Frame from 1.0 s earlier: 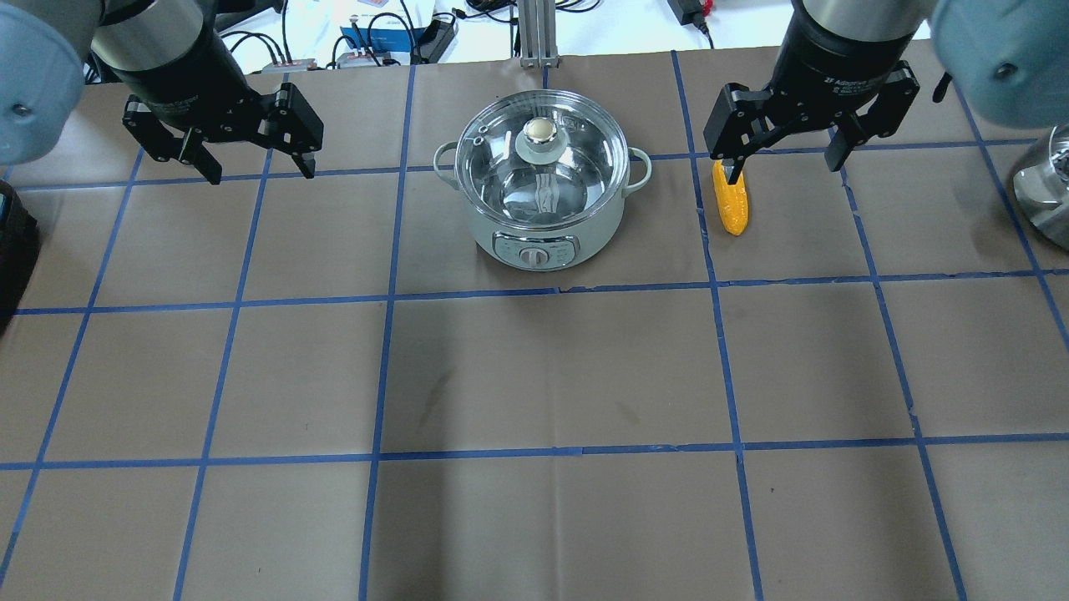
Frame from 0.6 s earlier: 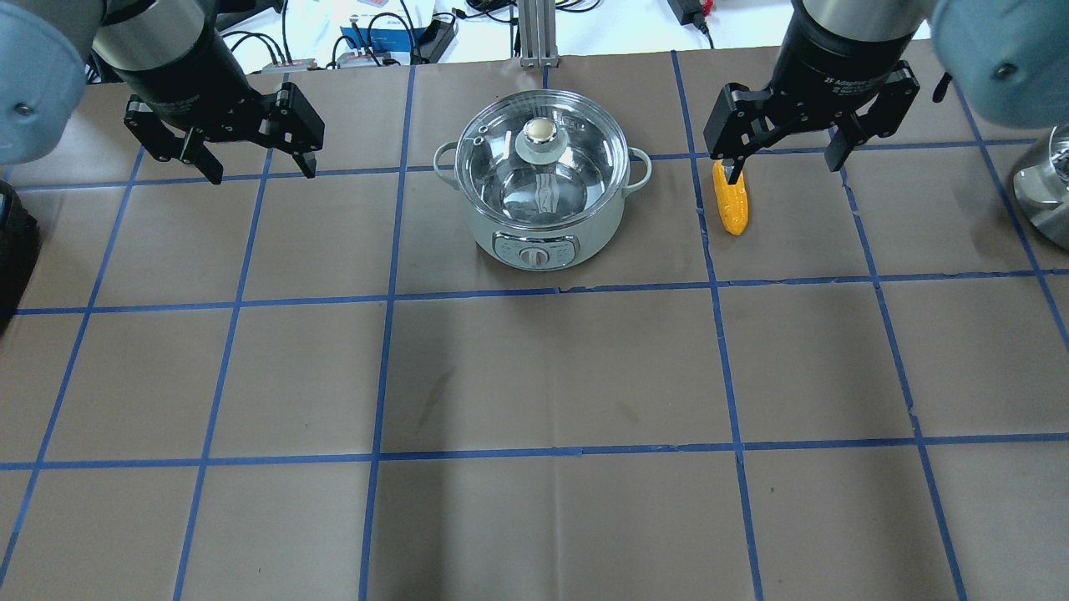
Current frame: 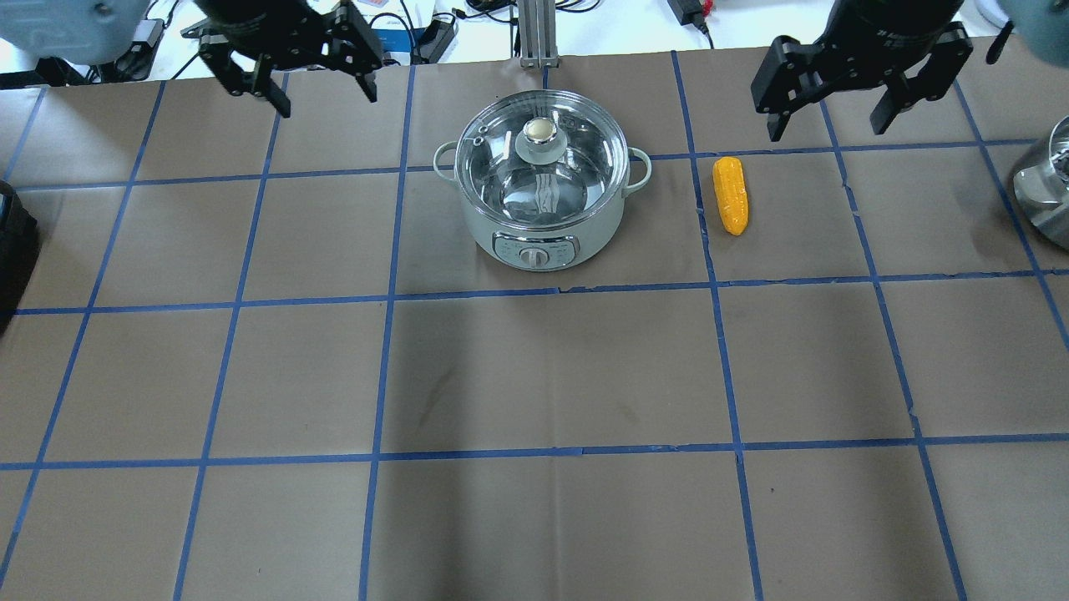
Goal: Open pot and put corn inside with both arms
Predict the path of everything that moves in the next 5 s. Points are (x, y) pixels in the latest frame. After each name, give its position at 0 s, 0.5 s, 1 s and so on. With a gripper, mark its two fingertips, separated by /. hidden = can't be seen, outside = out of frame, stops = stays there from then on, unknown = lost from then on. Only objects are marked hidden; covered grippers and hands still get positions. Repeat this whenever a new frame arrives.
glass pot lid: (541, 157) (541, 157) (541, 157) (538, 155) (520, 145) (416, 127) (294, 171) (314, 220) (321, 230) stops
yellow corn cob: (730, 195) (730, 195) (730, 195) (730, 195) (731, 193) (717, 168) (654, 120) (560, 137) (541, 168) stops
robot's left gripper: (291, 114)/(370, 100) (463, 106)/(531, 88) (504, 133)/(567, 117) (513, 143)/(558, 131) (515, 129)/(549, 120) (367, 86)/(404, 80) (272, 154)/(305, 150) (296, 208)/(326, 204) (271, 196)/(327, 188) (245, 155)/(321, 147) (247, 161)/(331, 158)
robot's right gripper: (772, 135)/(867, 129) (780, 100)/(857, 97) (729, 153)/(787, 153) (712, 188)/(763, 188) (719, 193)/(741, 194) (723, 159)/(746, 160) (636, 106)/(662, 105) (536, 127)/(560, 125) (526, 154)/(548, 152) (534, 164)/(560, 161) (523, 121)/(587, 112)

